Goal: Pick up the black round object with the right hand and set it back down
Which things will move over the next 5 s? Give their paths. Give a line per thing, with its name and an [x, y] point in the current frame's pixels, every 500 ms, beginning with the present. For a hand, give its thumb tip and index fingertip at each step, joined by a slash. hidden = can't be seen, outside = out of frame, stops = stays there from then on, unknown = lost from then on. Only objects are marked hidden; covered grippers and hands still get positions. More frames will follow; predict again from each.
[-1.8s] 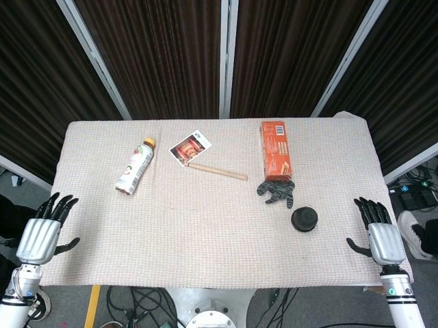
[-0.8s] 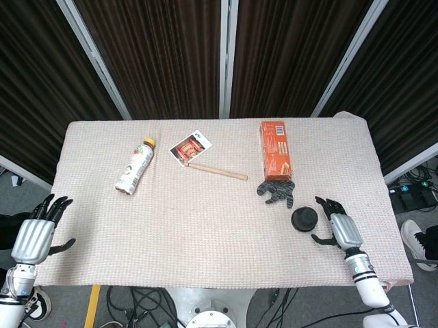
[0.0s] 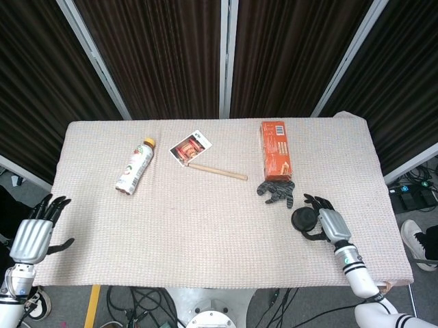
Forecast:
black round dice cup: [305, 219] [305, 219] [304, 219] [303, 218] [308, 212] [330, 210] [294, 208] [290, 200] [299, 193] [255, 201] [290, 198]
black round dice tray: [304, 219] [304, 219] [303, 219] [302, 219] [307, 213] [329, 210] [293, 208] [289, 200] [298, 194] [255, 202] [290, 199]
right robot hand: [302, 232]/[304, 195] [301, 233]/[303, 196] [300, 231]/[302, 195] [298, 231]/[302, 194] [304, 225]/[305, 195] [325, 223]/[327, 196] [291, 222]/[288, 194] [288, 214]/[284, 186] [295, 207]/[293, 179] [254, 216]/[248, 187] [286, 212]/[285, 184]

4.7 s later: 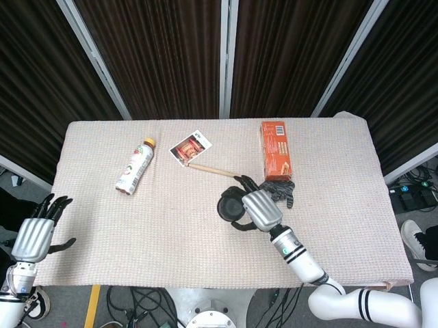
black round dice cup: [231, 208] [299, 197] [244, 208] [250, 202] [260, 203] [266, 208] [266, 204] [265, 205] [287, 199] [268, 204] [290, 213]
black round dice tray: [231, 208] [299, 198] [244, 208] [250, 202] [260, 203] [265, 209] [265, 205] [264, 205] [286, 199] [267, 205] [289, 214]
right robot hand: [232, 223]/[222, 194] [295, 211]/[294, 183] [244, 222]/[237, 195] [249, 217]/[244, 186] [259, 218]/[254, 187] [265, 222]/[258, 195] [265, 219]/[259, 190] [263, 219]/[257, 190] [284, 214]/[280, 184] [267, 219]/[261, 191] [288, 227]/[284, 199]

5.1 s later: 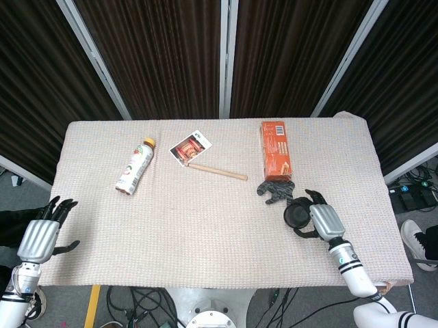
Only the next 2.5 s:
black round dice cup: [297, 215] [295, 221] [296, 225] [296, 225] [298, 223] [310, 217]
black round dice tray: [296, 216] [294, 221] [294, 226] stops
right robot hand: [294, 229]/[291, 201] [292, 233]/[288, 206] [294, 239]/[289, 203] [297, 238]/[293, 200] [298, 236]/[296, 202] [309, 229]/[309, 196]

